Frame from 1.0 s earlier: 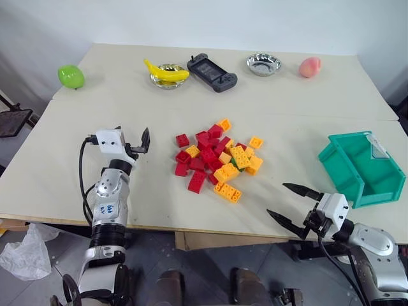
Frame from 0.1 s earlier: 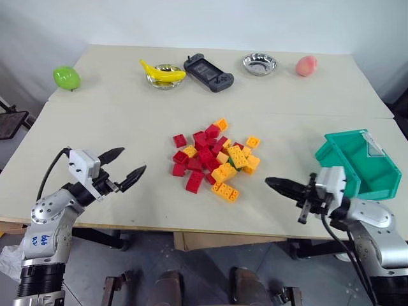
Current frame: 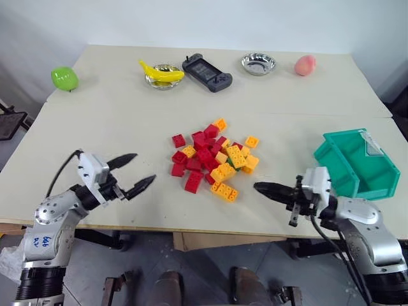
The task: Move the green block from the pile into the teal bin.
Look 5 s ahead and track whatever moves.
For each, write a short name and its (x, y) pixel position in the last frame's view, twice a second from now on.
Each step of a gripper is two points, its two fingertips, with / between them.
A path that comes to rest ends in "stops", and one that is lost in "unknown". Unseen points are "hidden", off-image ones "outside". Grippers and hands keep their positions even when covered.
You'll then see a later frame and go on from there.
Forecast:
green block: (233, 163) (242, 157) (250, 150) (247, 145) hidden (245, 144) (246, 145) (245, 144) (244, 144) (242, 151) (245, 149)
long yellow brick: (236, 156) hidden hidden (280, 139) (274, 138) (277, 139) (279, 139) (277, 138) hidden (279, 139) (282, 140)
wide yellow brick: (222, 173) (230, 161) (237, 150) (222, 172) (217, 172) stops
yellow cube block: (250, 164) (249, 164) (247, 164) (250, 164) hidden hidden (251, 164) (250, 164) (251, 165) (254, 167) (259, 166)
red cube block: (237, 149) (243, 141) (249, 133) (249, 133) (244, 132) (246, 133) stops
small yellow block: (252, 142) hidden hidden (261, 132) (255, 131) (258, 131) (259, 131) (258, 131) (259, 131) hidden hidden
small yellow block: (245, 152) hidden hidden (257, 136) (251, 135) (254, 136) (256, 136) (254, 136) (254, 138) hidden (256, 137)
left gripper: (138, 154)/(156, 175) (150, 159)/(167, 183) (163, 164)/(177, 190) (164, 167)/(178, 193) (143, 161)/(162, 182) (153, 158)/(171, 180) (168, 152)/(184, 175) (172, 151)/(189, 175) (168, 152)/(185, 175) (169, 151)/(186, 175) (174, 150)/(191, 176)
right gripper: (253, 186)/(254, 184) (248, 163)/(247, 159) (242, 139)/(240, 135) (236, 169)/(237, 167) (208, 158)/(209, 156) (232, 165)/(239, 156) (275, 175)/(290, 156) (249, 153)/(264, 135) (231, 149)/(245, 131) (231, 158)/(242, 142) (237, 153)/(248, 140)

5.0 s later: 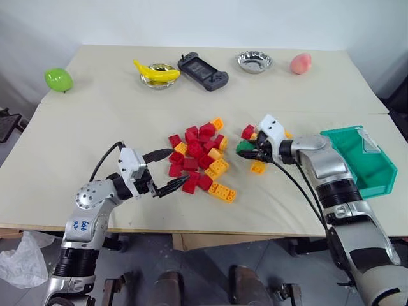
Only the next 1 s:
green block: (245, 149) (319, 150) (372, 166)
left gripper: (174, 150)/(191, 176) (201, 153)/(214, 181) (215, 155)/(226, 185)
right gripper: (237, 153)/(248, 140) (306, 152)/(320, 141) (359, 156)/(382, 145)

